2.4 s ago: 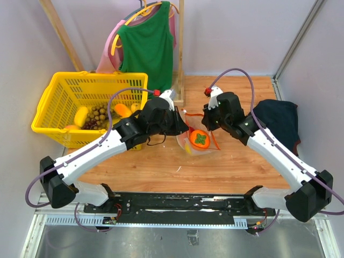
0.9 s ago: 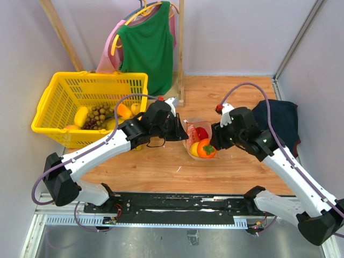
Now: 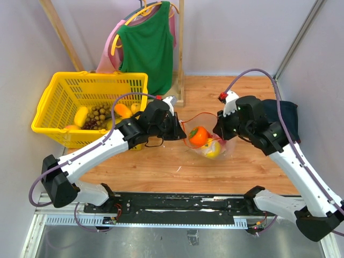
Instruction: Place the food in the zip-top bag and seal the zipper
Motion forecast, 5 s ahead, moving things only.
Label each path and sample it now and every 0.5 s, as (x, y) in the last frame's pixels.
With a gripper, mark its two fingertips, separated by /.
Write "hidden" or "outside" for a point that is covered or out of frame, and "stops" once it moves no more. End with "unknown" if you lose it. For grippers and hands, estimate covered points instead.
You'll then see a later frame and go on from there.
clear zip-top bag with orange zipper: (209, 137) (201, 136) (201, 136) (201, 136) (203, 139) stops
red apple: (218, 140) (201, 136) (203, 135) (207, 134) (211, 131) stops
yellow apple: (211, 148) (202, 148) (203, 147) (205, 147) (211, 145) stops
robot's left gripper: (186, 136)/(186, 136) (185, 133)/(185, 133) (183, 136)/(183, 136) (182, 134)/(182, 134) (173, 131)/(186, 131) (139, 103)/(158, 100) (114, 108)/(132, 102) (118, 129)/(136, 125) (124, 140)/(140, 136) (125, 143)/(139, 140) (119, 131)/(133, 127)

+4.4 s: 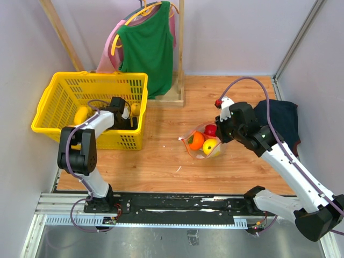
yellow apple: (211, 147) (211, 147) (211, 147) (211, 147) (211, 147) (210, 147) (208, 147) (207, 147) (206, 148) stops
yellow-green mango: hidden hidden (124, 112) (150, 118) (177, 124) (195, 132) (193, 131) (193, 132) (197, 135) (198, 135) (200, 135)
robot's left gripper: (126, 143)/(139, 140) (120, 134)/(134, 130) (116, 110)/(132, 106) (136, 105)/(151, 105) (177, 121)/(190, 126) (197, 129)/(209, 137) (197, 129)/(211, 135) (189, 126)/(203, 133) (195, 133)/(208, 141) (192, 131)/(207, 136) (195, 130)/(209, 133)
robot's right gripper: (216, 133)/(216, 133) (216, 133)/(216, 133) (216, 133)/(216, 133) (215, 133)/(215, 133) (214, 133)/(214, 133) (214, 134)/(214, 134) (213, 134)/(213, 134) (211, 134)/(211, 134) (208, 134)/(208, 134) (207, 135)/(207, 135) (206, 137)/(206, 137)

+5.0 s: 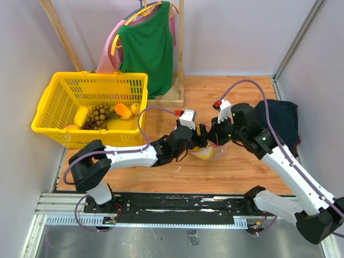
clear zip-top bag with orange zipper: (205, 142) (205, 142) (205, 142) (204, 142) (203, 142) (203, 142) (203, 142) (201, 141) (196, 141) (194, 140) (197, 139)
orange persimmon: hidden hidden hidden hidden (192, 140) (193, 140) (193, 139) (192, 139) (187, 140) (185, 140) (188, 140)
yellow apple: (205, 150) (205, 150) (204, 150) (205, 149) (207, 148) (207, 148) (208, 149) (205, 151) (198, 152) (195, 153) (201, 153)
watermelon slice: hidden hidden hidden (201, 138) (201, 138) (201, 138) (201, 138) (197, 140) (185, 145) (176, 148) hidden
yellow-green mango: (200, 135) (199, 136) (194, 141) (189, 146) (189, 148) (190, 148) (191, 148) (194, 148) (198, 145) (202, 144) (205, 143)
robot's left gripper: (195, 130)/(210, 133) (194, 129)/(211, 133) (190, 129)/(208, 133) (185, 126)/(203, 128) (172, 135)/(184, 134) (175, 145)/(180, 143) (180, 146)/(181, 146) (183, 133)/(183, 133) (182, 129)/(182, 129) (180, 131)/(180, 131) (183, 135)/(183, 135)
robot's right gripper: (206, 137)/(206, 137) (206, 136)/(206, 136) (206, 134)/(206, 134) (206, 135)/(206, 135) (206, 136)/(206, 136) (206, 136)/(206, 136) (206, 136)/(206, 136) (209, 137)/(209, 137) (212, 139)/(212, 139) (214, 131)/(214, 131) (218, 134)/(218, 134)

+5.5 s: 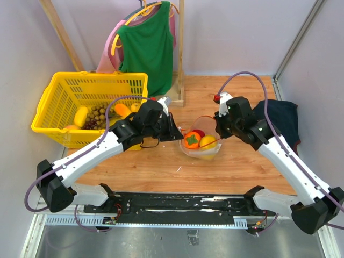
clear zip-top bag with orange zipper: (202, 138) (203, 137) (204, 136) (204, 138) (199, 143) (198, 144) (198, 145) (198, 147) (197, 149) (196, 151) (195, 144)
orange persimmon: (192, 140) (194, 141) (196, 142) (194, 141) (188, 141) (187, 141) (188, 144) (189, 147) (187, 149) (186, 149) (184, 141)
red apple: (198, 135) (201, 132) (204, 129) (206, 132) (198, 136) (197, 137) hidden hidden hidden hidden hidden
yellow apple: (207, 152) (211, 148) (215, 144) (211, 150) (199, 155) (196, 156) (200, 158) (204, 161) (202, 164) (199, 166) (195, 158)
yellow-green mango: (208, 143) (209, 140) (210, 138) (207, 142) (201, 148) (199, 149) (202, 147) (206, 145) (206, 147) (205, 148) (203, 141)
robot's left gripper: (183, 137)/(183, 137) (183, 143)/(183, 143) (185, 141)/(185, 141) (186, 139)/(186, 139) (186, 132)/(186, 132) (186, 131)/(186, 131) (186, 131)/(186, 131) (184, 129)/(184, 129) (182, 131)/(182, 131) stops
robot's right gripper: (217, 129)/(217, 129) (216, 135)/(216, 135) (218, 125)/(218, 125) (219, 128)/(220, 128) (217, 133)/(224, 130) (208, 143)/(214, 135) (204, 158)/(208, 153) (205, 144)/(205, 144) (206, 146)/(208, 144) (211, 138)/(218, 132) (211, 141)/(215, 138)

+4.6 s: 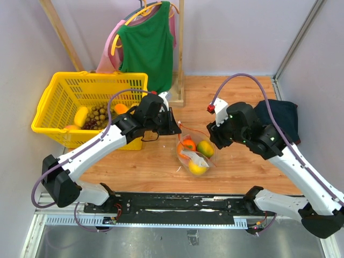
clear zip-top bag with orange zipper: (196, 151) (194, 142) (197, 140) (199, 142) stops
orange persimmon: (186, 148) (184, 138) (187, 136) (190, 142) (189, 145) (189, 146) stops
yellow apple: (198, 167) (194, 155) (200, 152) (205, 153) stops
watermelon slice: hidden (177, 141) (184, 133) (185, 134) (184, 137) stops
yellow-green mango: (205, 148) (203, 138) (205, 136) (205, 137) stops
oblong orange fruit: (123, 111) hidden (123, 111) hidden (123, 111) (123, 111) (123, 111) (122, 111) (118, 114) stops
robot's left gripper: (181, 131)/(181, 131) (180, 127)/(180, 127) (180, 125)/(180, 125) (169, 121)/(180, 122) (137, 103)/(157, 100) (107, 99)/(124, 89) (118, 106)/(130, 97) (126, 100)/(134, 93) (131, 112)/(140, 105) (132, 115)/(142, 107) (133, 115)/(141, 108)
robot's right gripper: (211, 139)/(218, 133) (214, 138)/(215, 137) (218, 127)/(218, 127) (213, 127)/(213, 127) (212, 127)/(212, 127) (211, 127)/(211, 127) (210, 128)/(210, 127) stops

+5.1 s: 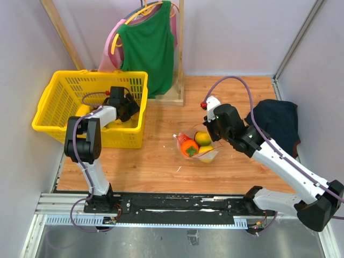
clear zip-top bag with orange zipper: (198, 144) (198, 144) (197, 144) (197, 144) (198, 145) (197, 146) (199, 146) (200, 147) (200, 147) (198, 147) (191, 149)
orange persimmon: (190, 148) (189, 148) (189, 148) (188, 149) (188, 152) (187, 150) (189, 152) (190, 154) (190, 153) (187, 152) (178, 150)
red apple: hidden hidden hidden hidden hidden hidden hidden (203, 135) (202, 135) (198, 137) (188, 142)
yellow apple: (206, 154) (206, 154) (205, 154) (205, 154) (205, 154) (205, 155) (206, 153) (208, 151) (208, 151) (204, 154) (195, 159)
yellow-green mango: (203, 138) (203, 138) (202, 138) (202, 138) (202, 138) (202, 139) (202, 139) (202, 139) (201, 139) (199, 140) (195, 144)
small yellow lemon: (134, 114) hidden hidden hidden (191, 139) hidden hidden (197, 155) (198, 156) (195, 156) (188, 156)
robot's left gripper: (132, 116)/(141, 109) (125, 105)/(134, 99) (130, 100)/(141, 96) (160, 108)/(172, 111) (190, 128)/(200, 137) (192, 132)/(202, 143) (192, 132)/(203, 144) (190, 132)/(203, 145) (180, 133)/(193, 145) (181, 140)/(182, 141) (183, 134)/(184, 134)

